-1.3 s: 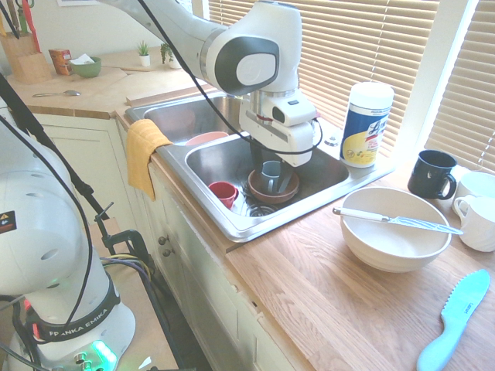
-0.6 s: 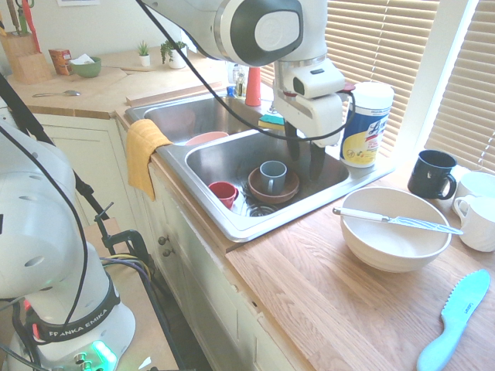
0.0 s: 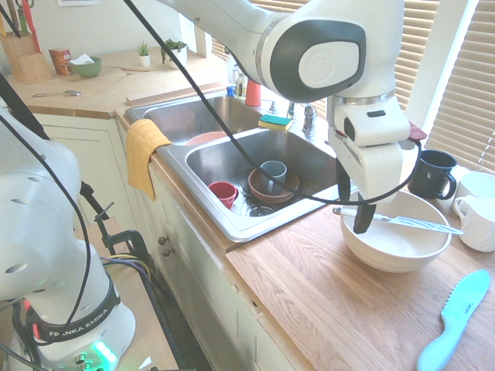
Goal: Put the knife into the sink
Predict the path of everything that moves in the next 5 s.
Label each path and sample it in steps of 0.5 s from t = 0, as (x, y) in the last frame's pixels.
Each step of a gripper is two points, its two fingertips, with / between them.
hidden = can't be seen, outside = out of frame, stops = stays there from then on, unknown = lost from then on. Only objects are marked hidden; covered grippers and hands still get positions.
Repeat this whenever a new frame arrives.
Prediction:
white-handled knife with blue patterned blade: (397, 220) (397, 220) (397, 220) (397, 220) (392, 214) (387, 182) (366, 158) (321, 166) (275, 174) (266, 183) (271, 193)
gripper: (361, 229)/(346, 201) (373, 233)/(357, 204) (376, 234)/(360, 206) (371, 229)/(359, 208) (367, 225)/(362, 216) (374, 209)/(372, 206) (320, 146)/(317, 144) (267, 167)/(265, 166) (250, 185)/(248, 184) (265, 206)/(263, 205) (266, 214)/(265, 212)

